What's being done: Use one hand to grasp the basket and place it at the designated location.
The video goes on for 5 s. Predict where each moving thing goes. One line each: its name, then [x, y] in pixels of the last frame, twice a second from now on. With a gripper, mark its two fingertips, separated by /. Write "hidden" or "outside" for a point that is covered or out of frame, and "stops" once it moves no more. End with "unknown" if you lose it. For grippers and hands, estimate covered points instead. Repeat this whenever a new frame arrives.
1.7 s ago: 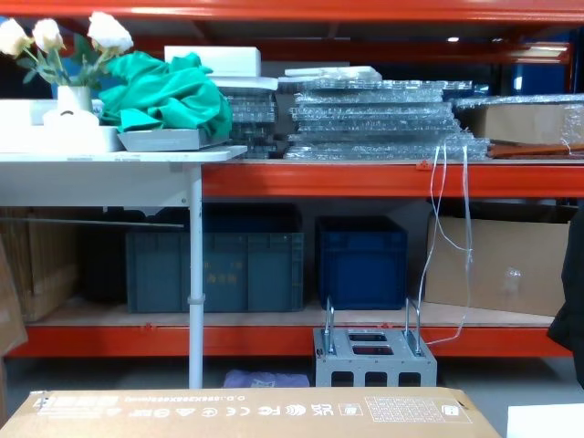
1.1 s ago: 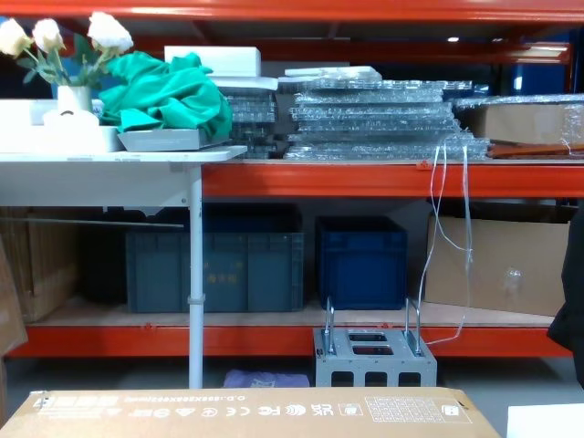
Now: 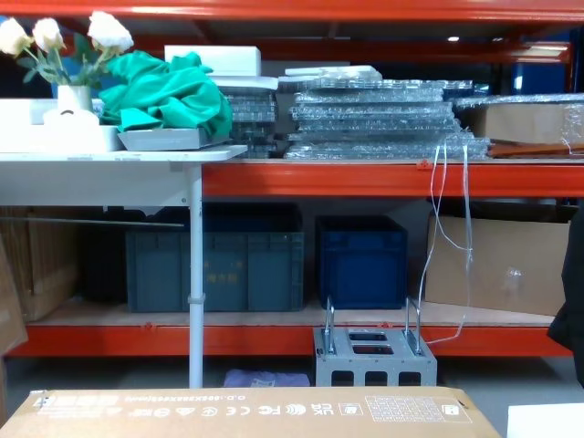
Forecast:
clear plastic basket with brown handle: hidden hidden hidden hidden hidden hidden hidden hidden hidden [572, 305] [544, 318]

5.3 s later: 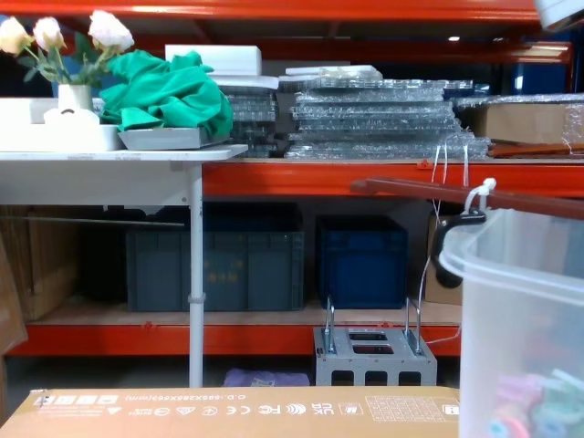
clear plastic basket with brown handle: [525, 324] [497, 330] [455, 345] [412, 368] [378, 392] [351, 411] [329, 422] [328, 432] [333, 436] stops
black robot gripper: outside outside outside [566, 342]/[578, 363] [534, 405]/[554, 429] [513, 436]/[537, 436] [485, 436]/[508, 436] [468, 436]/[491, 436] [459, 436]/[495, 436] [453, 436]/[527, 436] [461, 427]/[558, 436]

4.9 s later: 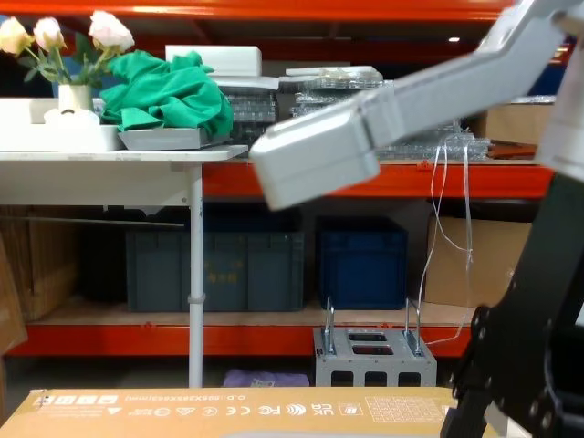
clear plastic basket with brown handle: [333, 435] [333, 435] [333, 435] [333, 435] [333, 435] [333, 435] [333, 435] [333, 433] [342, 424] [361, 410] [398, 381]
black robot gripper: [456, 436]/[557, 436] [482, 381]/[561, 436] [485, 379]/[566, 436] [451, 412]/[525, 436] [426, 434]/[506, 436] [427, 436]/[491, 436] [440, 436]/[470, 436] [448, 436]/[467, 436] [462, 436]/[478, 436] [483, 434]/[494, 436] [509, 385]/[515, 397]

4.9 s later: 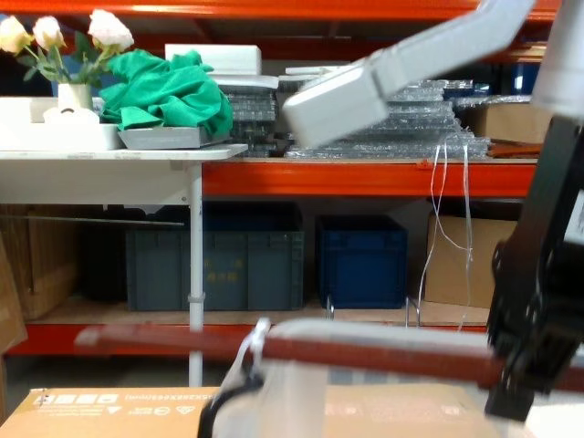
clear plastic basket with brown handle: [388, 388] [438, 351] [474, 315] [509, 286] [545, 262] hidden hidden hidden hidden hidden hidden
black robot gripper: [502, 406]/[508, 418] [537, 301]/[544, 316] [573, 228]/[579, 240] outside outside outside outside outside outside outside outside

